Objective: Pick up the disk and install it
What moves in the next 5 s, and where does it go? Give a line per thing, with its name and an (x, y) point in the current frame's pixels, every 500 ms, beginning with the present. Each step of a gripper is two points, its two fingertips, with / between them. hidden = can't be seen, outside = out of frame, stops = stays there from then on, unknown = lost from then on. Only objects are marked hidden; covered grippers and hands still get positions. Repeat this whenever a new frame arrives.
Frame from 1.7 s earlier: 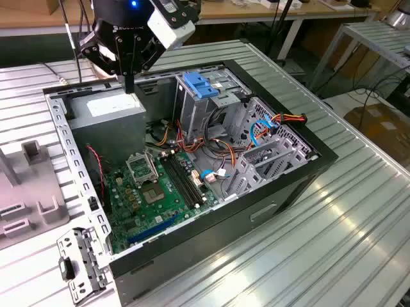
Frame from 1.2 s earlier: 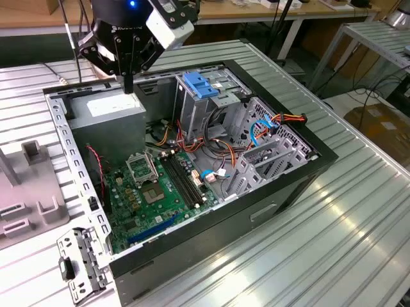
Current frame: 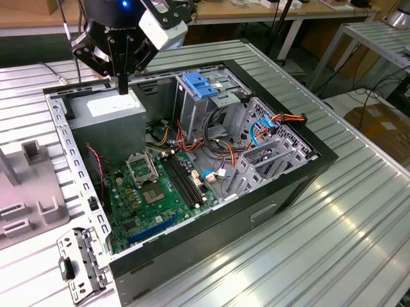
gripper: (124, 93)/(124, 93) (122, 93)/(121, 93) (120, 93)/(120, 93) (118, 94)/(118, 94) (116, 94)/(115, 94) (114, 95)/(113, 95) (111, 95)/(111, 95) (109, 96)/(109, 96) (106, 96)/(106, 96) (105, 97)/(104, 97) (103, 97)/(103, 97)

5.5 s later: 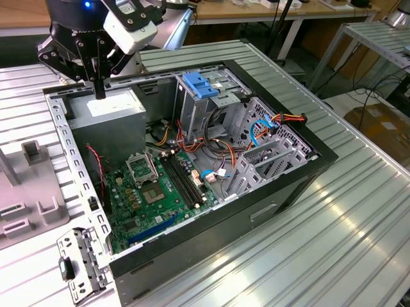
gripper: (101, 97)/(101, 97) (99, 98)/(99, 98) (97, 98)/(97, 98) (95, 99)/(95, 99) (94, 99)/(94, 99) (94, 99)/(93, 99) (93, 99)/(93, 99) (92, 99)/(92, 99) stops

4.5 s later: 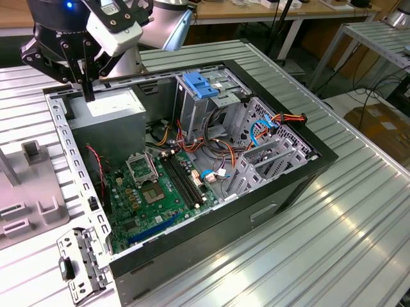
gripper: (91, 100)/(90, 100) (90, 100)/(90, 100) (88, 100)/(88, 100) (87, 100)/(86, 100) (86, 100)/(86, 101) (86, 101)/(85, 101) (84, 101)/(84, 101) (83, 101)/(83, 101) stops

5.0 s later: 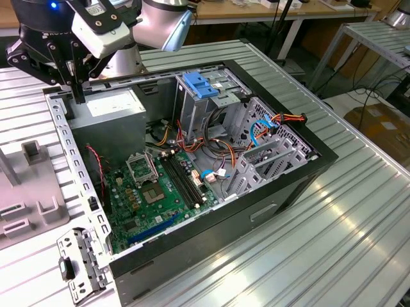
gripper: (81, 102)/(81, 102) (81, 102)/(80, 102) (80, 102)/(80, 102) (79, 102)/(79, 102) (78, 102)/(78, 102) (77, 102)/(77, 103) (76, 103)/(76, 103) (75, 103)/(75, 103) (74, 103)/(73, 103) stops

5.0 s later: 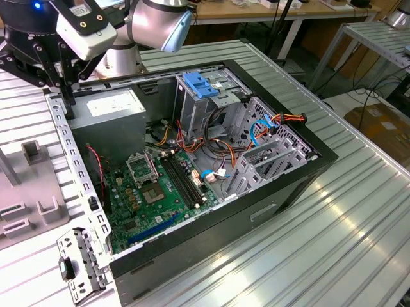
gripper: (72, 104)/(71, 104) (70, 104)/(70, 104) (69, 104)/(69, 104) (69, 104)/(68, 104) (68, 104)/(67, 105) (67, 105)/(67, 105) (66, 105)/(66, 105) (66, 105)/(65, 105) (65, 105)/(64, 105) stops

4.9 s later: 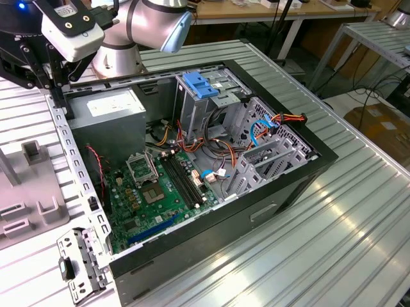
gripper: (62, 106)/(62, 106) (61, 106)/(61, 106) (60, 106)/(60, 106) (59, 106)/(59, 106) (58, 106)/(58, 107) (57, 107)/(57, 107) (57, 107)/(56, 107) (56, 107)/(55, 107) (55, 107)/(54, 107) (53, 108)/(53, 108) (51, 108)/(51, 108)

